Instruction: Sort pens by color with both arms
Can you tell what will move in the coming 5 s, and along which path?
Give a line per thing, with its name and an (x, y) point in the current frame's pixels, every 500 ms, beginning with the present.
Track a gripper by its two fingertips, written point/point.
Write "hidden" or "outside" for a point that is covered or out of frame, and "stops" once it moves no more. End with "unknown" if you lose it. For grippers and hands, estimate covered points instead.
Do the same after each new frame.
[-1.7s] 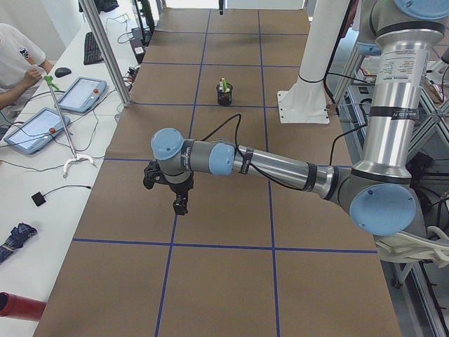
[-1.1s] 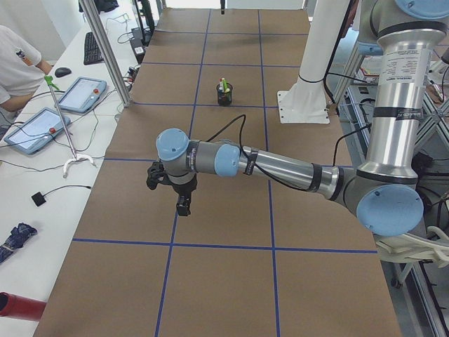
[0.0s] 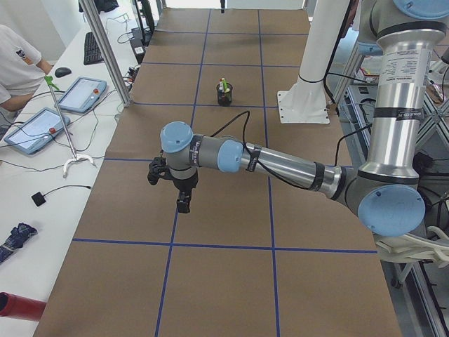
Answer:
robot's right gripper: (223, 13)/(223, 7) (223, 14)/(223, 8) (223, 14)/(223, 8) (222, 13)/(221, 8) (218, 22)/(216, 18) (213, 43)/(212, 38) (215, 65)/(213, 57) (212, 89)/(212, 78) (218, 98)/(219, 87) (220, 94)/(221, 84) (221, 93)/(221, 85)

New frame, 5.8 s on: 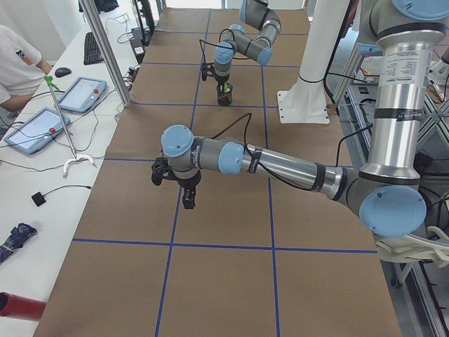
blue marker: hidden hidden hidden (200, 60) (191, 65) (181, 70) (172, 75) (172, 79) (175, 82) (177, 86) hidden
robot's left gripper: (192, 205)/(196, 182) (192, 205)/(196, 182) (193, 205)/(196, 182) (193, 204)/(196, 181) (193, 203)/(196, 180) (191, 198)/(196, 175) (192, 194)/(197, 171) (192, 194)/(197, 171) (192, 193)/(197, 171) (189, 186)/(193, 164) (189, 148)/(192, 129)
robot's right gripper: (221, 92)/(221, 87) (221, 89)/(221, 86) (217, 76)/(217, 73) (203, 55)/(203, 53) (183, 56)/(184, 54) (171, 64)/(171, 62) (175, 73)/(176, 71) (180, 78)/(180, 76) (182, 80)/(183, 77) (182, 79)/(183, 73) (180, 59)/(181, 53)

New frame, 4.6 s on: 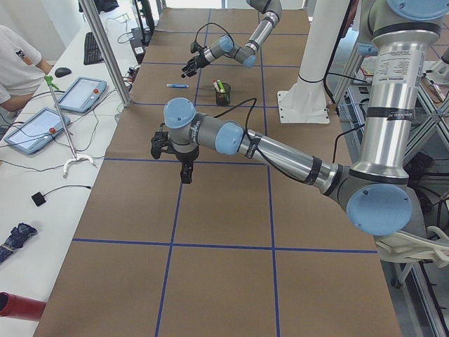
white marker with red cap: (220, 92) hidden hidden hidden (220, 92) (220, 92) (220, 92) (219, 86) (217, 78) (210, 74) (193, 76)
robot's left gripper: (189, 180)/(192, 159) (191, 140)/(193, 122) (211, 106)/(210, 93) (211, 84)/(210, 75) (212, 83)/(212, 74) (216, 86)/(216, 78) (216, 86)/(215, 79) (215, 86)/(215, 81) (215, 80)/(215, 78) (210, 63)/(210, 60) (193, 63)/(193, 61)
robot's right gripper: (182, 77)/(183, 71) (180, 53)/(181, 48) (187, 30)/(189, 26) (196, 22)/(197, 18) (200, 23)/(201, 19) stops

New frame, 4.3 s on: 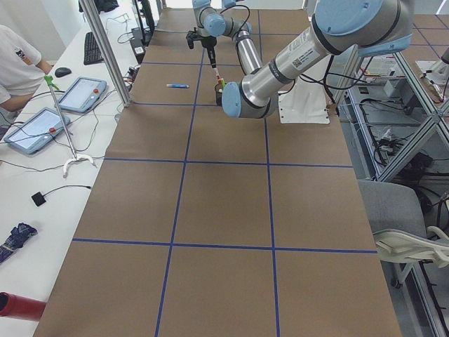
white marker with red cap: (217, 74) (199, 76) (182, 78) (173, 81) (173, 85) (173, 89) (175, 91) (176, 92) stops
robot's left gripper: (214, 67)/(214, 65) (200, 60)/(200, 57) (182, 70)/(182, 68) (179, 76)/(179, 73) (179, 81)/(179, 78) (178, 85)/(178, 83) (178, 86)/(178, 84) (179, 88)/(179, 81) (180, 83)/(180, 71) (179, 92)/(180, 79) (177, 107)/(177, 93)
robot's right gripper: (202, 24)/(203, 20) (201, 24)/(203, 19) (201, 23)/(202, 18) (200, 24)/(202, 19) (201, 24)/(202, 19) (201, 24)/(202, 19) (201, 24)/(202, 19) (201, 24)/(202, 19) (200, 24)/(201, 19) (199, 31)/(200, 27) (203, 48)/(208, 46)

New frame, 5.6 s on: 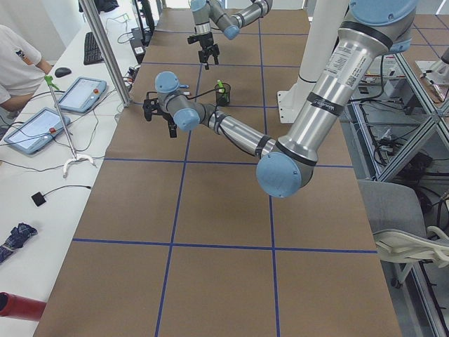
green highlighter: (224, 91) (224, 91) (224, 91) (223, 89) (222, 84) (221, 80) (213, 67) (199, 64) (184, 72) (169, 79) hidden
robot's left gripper: (174, 136)/(173, 119) (174, 146)/(173, 128) (174, 146)/(173, 128) (175, 144)/(173, 126) (175, 144)/(173, 126) (175, 142)/(173, 124) (175, 142)/(173, 124) (176, 139)/(174, 120) (184, 143)/(182, 124) stops
robot's right gripper: (208, 70)/(217, 65) (209, 81)/(218, 75) (214, 85)/(221, 79) (216, 85)/(221, 81) (218, 83)/(220, 82) (218, 76)/(219, 74) (211, 56)/(213, 55) (196, 46)/(197, 46) (186, 55)/(188, 54) (173, 72)/(174, 70) (173, 86)/(174, 84)

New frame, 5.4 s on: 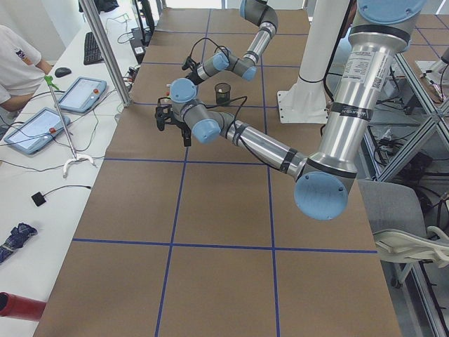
robot's left gripper: (187, 144)/(185, 125) (187, 144)/(185, 125) (187, 144)/(185, 125) (187, 143)/(185, 124) (187, 142)/(184, 123) (199, 124)/(195, 107) (219, 102)/(215, 87) (224, 95)/(221, 83) (224, 94)/(221, 83) (224, 94)/(221, 86) (222, 95)/(220, 88)
robot's right gripper: (176, 91)/(177, 89) (177, 91)/(178, 89) (176, 91)/(177, 89) (176, 93)/(177, 88) (177, 89)/(180, 80) (188, 65)/(189, 58) (196, 48)/(198, 41) (201, 34)/(202, 28) stops

